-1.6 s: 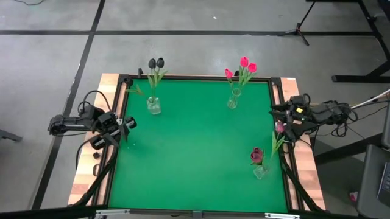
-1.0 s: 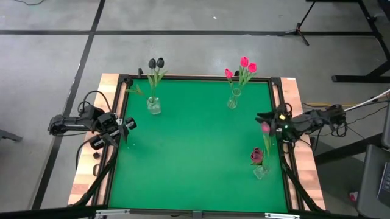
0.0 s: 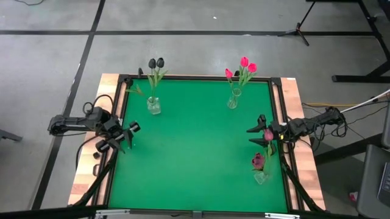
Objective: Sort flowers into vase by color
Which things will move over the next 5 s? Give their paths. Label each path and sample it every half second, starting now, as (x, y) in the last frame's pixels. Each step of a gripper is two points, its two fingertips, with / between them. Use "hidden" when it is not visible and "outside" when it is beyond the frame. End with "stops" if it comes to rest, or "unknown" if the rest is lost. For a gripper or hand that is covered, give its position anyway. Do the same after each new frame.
robot's left gripper: (130, 149)/(124, 153) (134, 152)/(129, 155) (154, 122)/(154, 127) stops

